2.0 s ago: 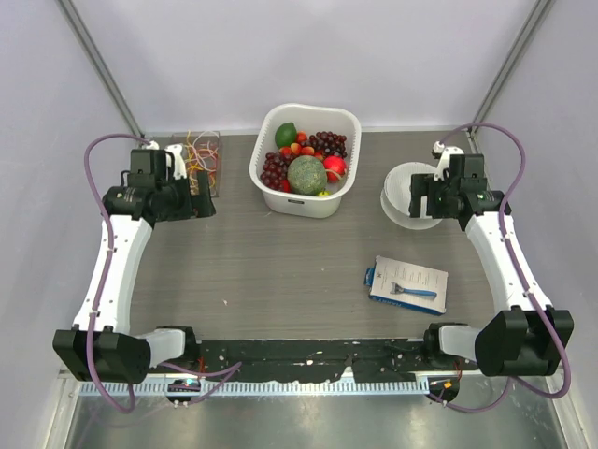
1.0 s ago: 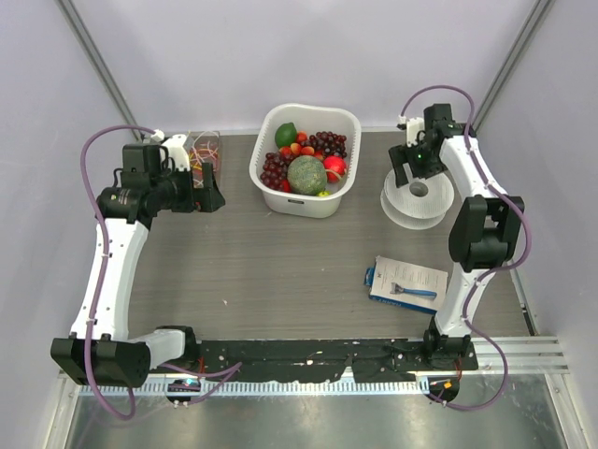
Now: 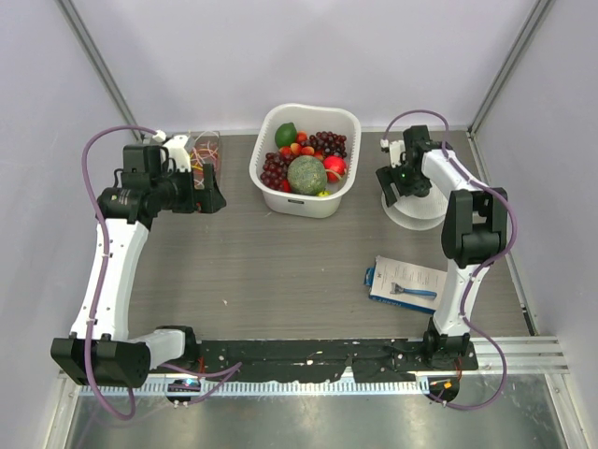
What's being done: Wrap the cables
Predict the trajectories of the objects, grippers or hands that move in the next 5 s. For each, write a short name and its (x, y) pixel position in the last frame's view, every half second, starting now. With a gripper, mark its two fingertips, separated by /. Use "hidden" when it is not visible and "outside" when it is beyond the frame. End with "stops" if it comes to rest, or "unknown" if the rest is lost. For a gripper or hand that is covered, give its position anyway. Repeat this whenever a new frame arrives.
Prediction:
white plastic spool: (417, 196) (413, 206) (372, 244) (326, 258) (297, 266) stops
robot's left gripper: (193, 200)/(225, 201) (191, 200)/(223, 201) (178, 187)/(212, 185) (158, 196)/(191, 184) (160, 197)/(192, 186) (160, 172)/(192, 165) (184, 148)/(197, 143) (189, 145)/(199, 142) (194, 149)/(203, 147) (189, 140)/(205, 146) (194, 141)/(205, 156)
robot's right gripper: (389, 206)/(412, 197) (394, 203)/(416, 193) (362, 275)/(368, 248) (308, 305)/(306, 277) (288, 294)/(290, 264) (283, 252)/(289, 219) (313, 181)/(330, 156) (312, 181)/(330, 159) (310, 182)/(327, 159) stops

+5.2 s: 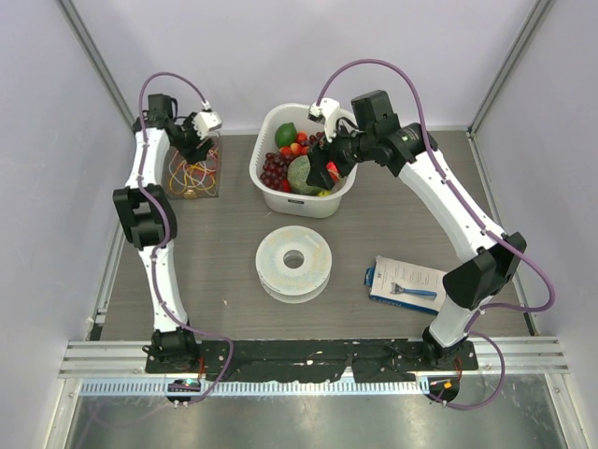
thin pink wire: (196, 161) (196, 161) (196, 161) (196, 161) (196, 161) (196, 161) (196, 161) (196, 161) (183, 124) (168, 83) (164, 72)
robot's left gripper: (199, 143)/(208, 158) (204, 147)/(207, 151) (188, 113)/(189, 113) (156, 61)/(156, 61) (166, 91)/(185, 98) (185, 152)/(199, 165) (190, 158)/(201, 171) (196, 154)/(196, 154) (179, 122)/(179, 122) (151, 51)/(151, 50) (155, 62)/(155, 62)

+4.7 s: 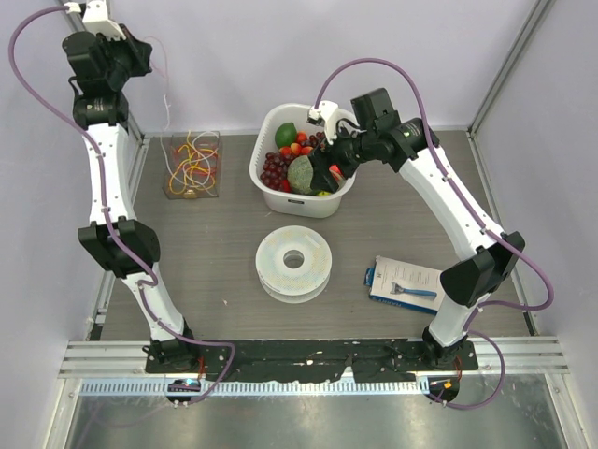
thin pink wire: (164, 75) (164, 69) (155, 57) (168, 79) (184, 99) (192, 114) (199, 121) (206, 135) (209, 143) (209, 142) (207, 133)
thin white wire: (187, 154) (187, 152) (182, 143) (187, 152) (194, 157) (195, 160) stops
robot's left gripper: (149, 45)/(149, 45) (156, 52)/(156, 52) outside (162, 60)/(162, 60) (164, 65)/(164, 65) (181, 92)/(181, 92) (186, 99)/(186, 99) (137, 133)/(158, 137) (165, 125)/(181, 131) (183, 137)/(196, 149) (190, 150)/(191, 150)
robot's right gripper: (311, 188)/(326, 165) (313, 189)/(328, 165) (311, 186)/(327, 163) (273, 121)/(294, 100) (191, 130)/(211, 112) (184, 116)/(202, 102) (196, 112)/(199, 110) (196, 109)/(196, 109) (196, 117)/(196, 117) (196, 117)/(196, 117) (202, 112)/(202, 112)

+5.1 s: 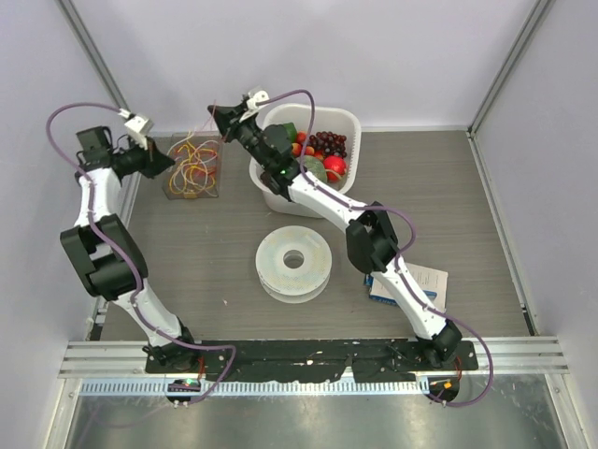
thin pink wire: (206, 131) (229, 127) (230, 101) (241, 90) (243, 90) (272, 100) (338, 120) (337, 167) (327, 183) (323, 193) (321, 197)
robot's left gripper: (175, 160)/(175, 160) (168, 153)/(168, 153) (177, 135)/(177, 135) (184, 150)/(197, 151) (162, 135)/(183, 140) (179, 131)/(196, 142) (248, 146)/(259, 173) (303, 206)/(307, 236) (298, 215)/(302, 240) (297, 211)/(299, 221) (312, 222)/(313, 225)
robot's right gripper: (210, 107)/(210, 107) (232, 97)/(232, 97) (220, 69)/(220, 69) (223, 48)/(223, 48) (222, 50)/(222, 50) (238, 67)/(238, 67) (349, 63)/(349, 63) (330, 137)/(330, 137) (325, 145)/(325, 145) (316, 163)/(316, 163) (313, 167)/(314, 167)

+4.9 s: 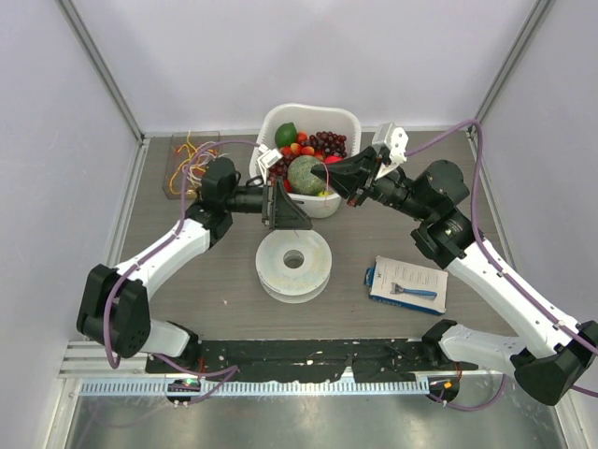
thin pink wire: (320, 197) (327, 198) (316, 230) (320, 233) (326, 240) (326, 245) (323, 235) (322, 234) (322, 233) (323, 234) (331, 242)
robot's left gripper: (311, 221)/(312, 225) (302, 218)/(302, 218) (298, 202)/(298, 202) (307, 206)/(308, 206) (311, 206)/(311, 206) (317, 190)/(317, 190) (314, 175)/(314, 176) (313, 179)/(313, 179) (315, 179)/(315, 179) (312, 177)/(313, 177) (255, 201)/(270, 199)
robot's right gripper: (313, 167)/(314, 167) (330, 167)/(330, 167) (360, 250)/(377, 232) (340, 218)/(355, 198) (325, 208)/(327, 202) (311, 215)/(311, 215) (315, 213)/(326, 197) (311, 210)/(327, 184) (306, 194)/(313, 183) (309, 189)/(310, 189) (323, 195)/(323, 195)

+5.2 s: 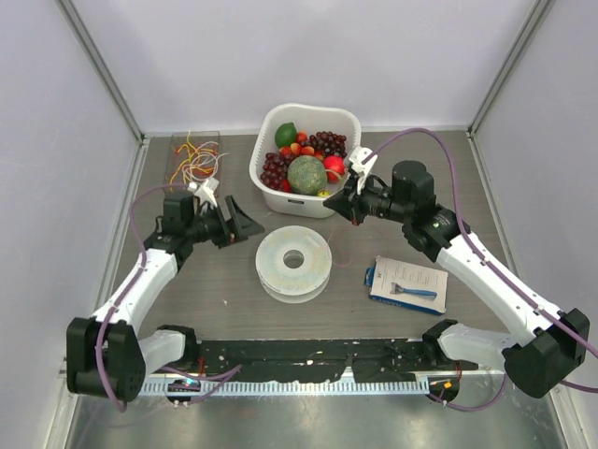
white plastic spool: (293, 264) (294, 263) (293, 265) (288, 276) (287, 279) (285, 279) (283, 279) stops
thin pink wire: (335, 245) (340, 247) (344, 242) (349, 247) (348, 253) (347, 258) (340, 271) (333, 285) (330, 288) (317, 280) (311, 278)
robot's left gripper: (248, 236)/(263, 228) (264, 255)/(273, 246) (271, 247)/(271, 247) (278, 280)/(278, 280) (279, 284)/(279, 285) (278, 269)/(278, 293) (251, 229)/(261, 252) (264, 244)/(269, 266) (274, 245)/(277, 270) (281, 249)/(282, 269) (283, 256)/(284, 265)
robot's right gripper: (325, 202)/(325, 202) (330, 208)/(330, 207) (339, 199)/(339, 199) (341, 206)/(341, 206) (340, 217)/(340, 217) (337, 221)/(337, 221) (313, 245)/(313, 244) (300, 265)/(300, 264) (296, 267)/(296, 267) (289, 265)/(289, 265) (287, 265)/(287, 265)

